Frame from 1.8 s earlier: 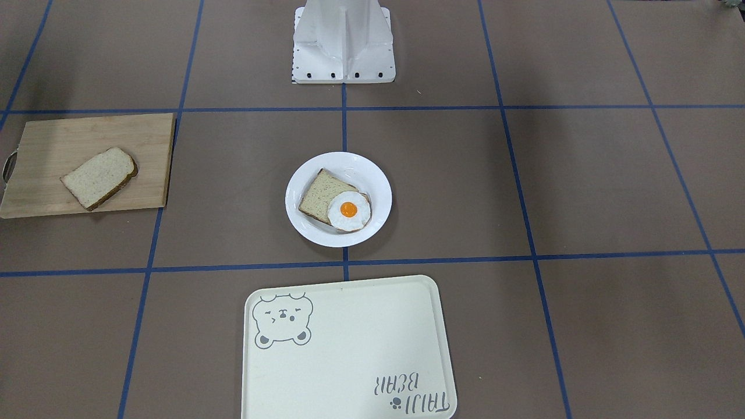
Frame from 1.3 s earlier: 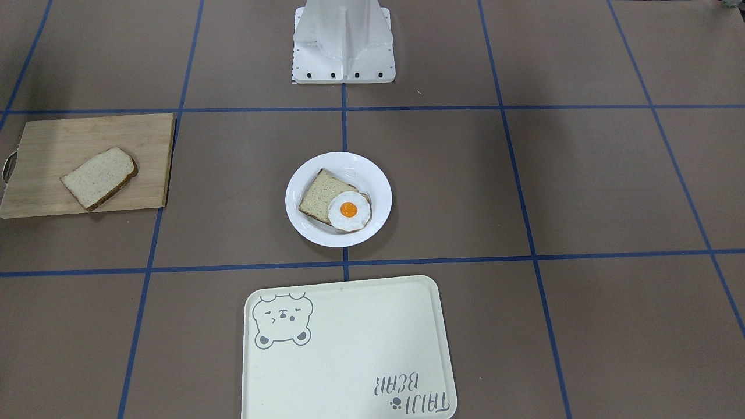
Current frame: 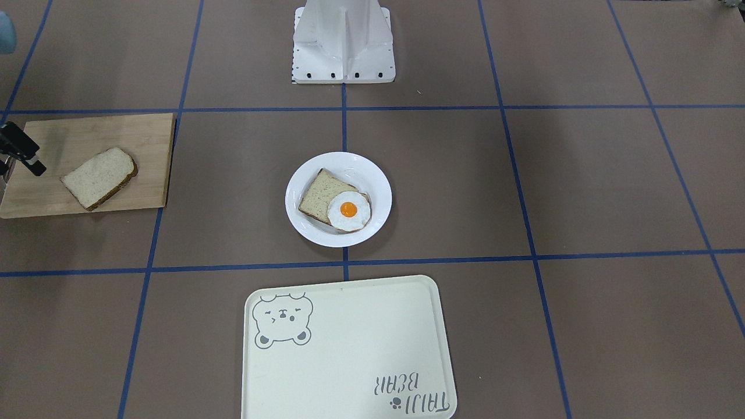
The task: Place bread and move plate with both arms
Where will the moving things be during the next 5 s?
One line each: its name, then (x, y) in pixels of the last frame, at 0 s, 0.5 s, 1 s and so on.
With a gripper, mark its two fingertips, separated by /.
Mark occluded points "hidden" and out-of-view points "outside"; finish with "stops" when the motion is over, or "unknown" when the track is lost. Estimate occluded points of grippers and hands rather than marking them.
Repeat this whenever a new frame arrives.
bread slice with brown crust: (99, 178) (99, 178) (99, 178) (99, 177) (100, 175) (101, 172) (102, 168) (103, 164) (104, 159) (132, 163) (217, 185)
robot's right gripper: (40, 173)/(6, 172) (77, 179)/(49, 174) (78, 177)/(59, 174) (83, 177)/(66, 174) (83, 176)/(72, 175) (77, 174)/(76, 174) (76, 169)/(75, 169) (69, 166)/(69, 166) (71, 162)/(71, 162) (119, 182)/(119, 182) (220, 203)/(220, 203)

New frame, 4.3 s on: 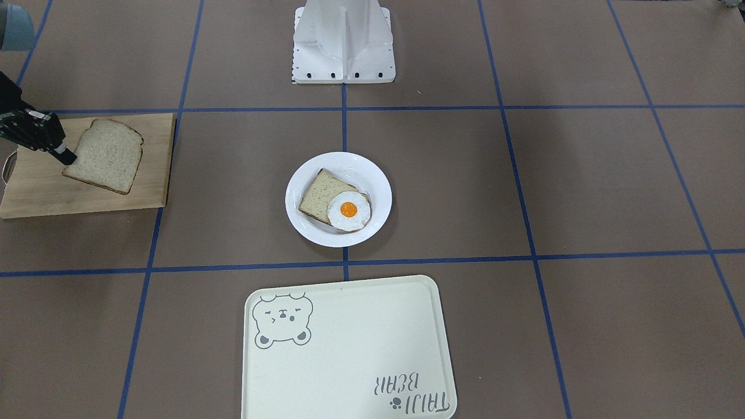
bread slice with brown crust: (105, 156) (190, 178) (275, 200) (320, 208) (336, 206) (343, 199) stops
robot's left gripper: outside outside outside outside outside outside outside outside/(704, 161) (587, 178)/(555, 163) (482, 162)/(456, 150) (422, 156)/(399, 148)
robot's right gripper: (95, 172)/(95, 172) (191, 202)/(190, 201) (260, 197)/(260, 197) (294, 187)/(294, 187) (315, 188)/(314, 187) (318, 181)/(313, 176) (291, 205)/(266, 183) (176, 246)/(129, 226) outside outside outside

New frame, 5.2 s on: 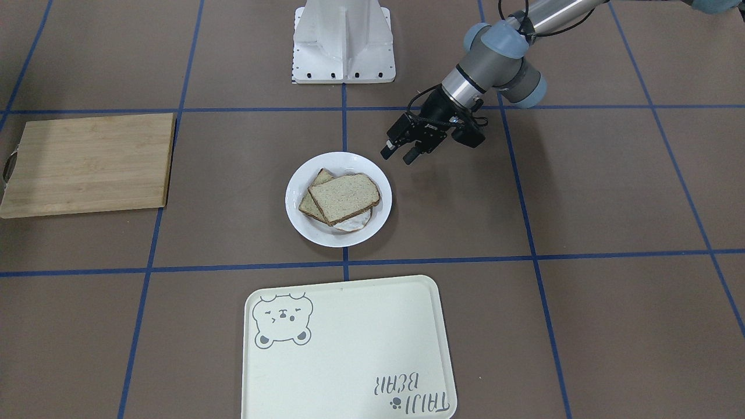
bread slice with brown crust: (343, 199) (343, 199) (343, 199) (343, 199) (336, 197) (327, 194) (336, 228) (345, 272) (347, 312) (350, 351) (350, 361)
white plate with bread and fried egg: (339, 199) (339, 199) (339, 199) (337, 200) (332, 199) (325, 197) (334, 231) (343, 275) (345, 313) (348, 351) (348, 360)
robot's left gripper: (406, 162)/(385, 156) (385, 167)/(372, 165) (372, 168)/(364, 166) (365, 169)/(359, 168) (358, 168)/(356, 168) (351, 160)/(350, 160) (352, 183)/(352, 183) (367, 261)/(367, 262) (359, 305)/(359, 306) (351, 299)/(348, 301) (388, 244)/(366, 249)

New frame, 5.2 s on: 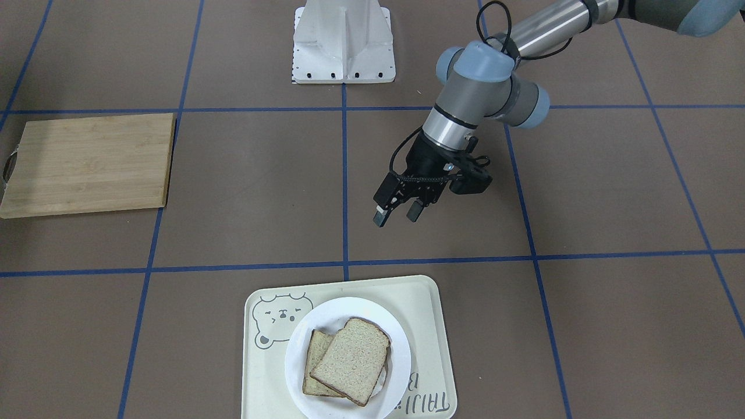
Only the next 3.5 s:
robot's left gripper: (409, 222)/(378, 226) (522, 180)/(476, 179) (694, 178)/(638, 171) outside outside outside stops

